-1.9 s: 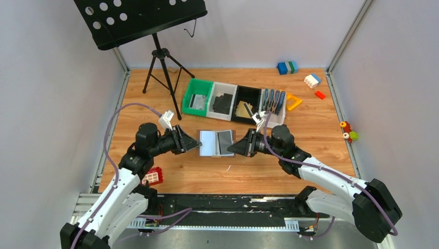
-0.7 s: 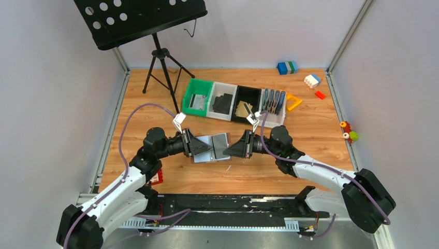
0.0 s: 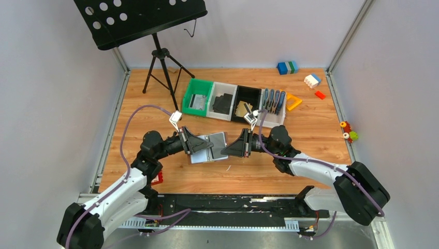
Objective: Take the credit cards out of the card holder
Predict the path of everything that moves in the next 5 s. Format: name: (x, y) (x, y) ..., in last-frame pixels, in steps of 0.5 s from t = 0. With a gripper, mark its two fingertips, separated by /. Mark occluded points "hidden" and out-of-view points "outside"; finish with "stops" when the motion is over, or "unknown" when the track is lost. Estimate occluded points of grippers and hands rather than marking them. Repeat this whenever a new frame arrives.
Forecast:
brown card holder: (209, 148) (209, 150) (212, 151) (223, 149) (238, 152) (242, 153) (243, 151) (244, 150) (243, 149) (241, 148) (239, 148)
black credit card: (217, 147) (217, 149) (217, 150) (214, 145) (209, 128) (213, 101) (217, 99) (220, 103) stops
robot's left gripper: (213, 143)/(213, 143) (212, 146)/(212, 146) (213, 149)/(213, 149) (210, 146)/(210, 146) (205, 126)/(205, 126) (212, 94)/(212, 94) (220, 96)/(220, 96) (223, 101)/(226, 102) (216, 110)/(221, 112) (212, 148)/(219, 149) (224, 151)/(226, 151)
robot's right gripper: (221, 152)/(221, 152) (220, 152)/(220, 152) (224, 153)/(224, 153) (232, 148)/(232, 149) (246, 155)/(247, 156) (250, 156)/(251, 156) (251, 154)/(252, 154) (251, 154)/(252, 154) (251, 152)/(252, 152) (248, 152)/(248, 152) (246, 152)/(247, 152)

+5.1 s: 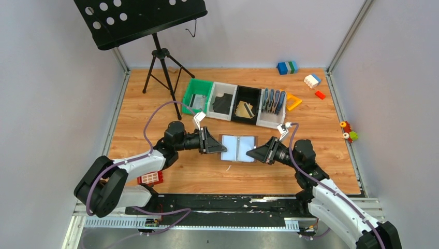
robot's left gripper: (226, 149)/(227, 149) (231, 152)/(231, 152) (235, 153)/(235, 153) (235, 151)/(235, 151) (236, 157)/(236, 157) (229, 157)/(232, 157) (217, 155)/(220, 156) (203, 148)/(207, 149) (182, 139)/(199, 144) (169, 140)/(187, 143) (148, 129)/(168, 128)
robot's right gripper: (246, 153)/(247, 153) (243, 156)/(244, 156) (240, 157)/(240, 157) (245, 153)/(246, 154) (237, 154)/(245, 154) (235, 155)/(240, 155) (232, 158)/(236, 159) (230, 150)/(240, 148) (258, 134)/(274, 132) (276, 133)/(298, 133) (297, 126)/(319, 130)

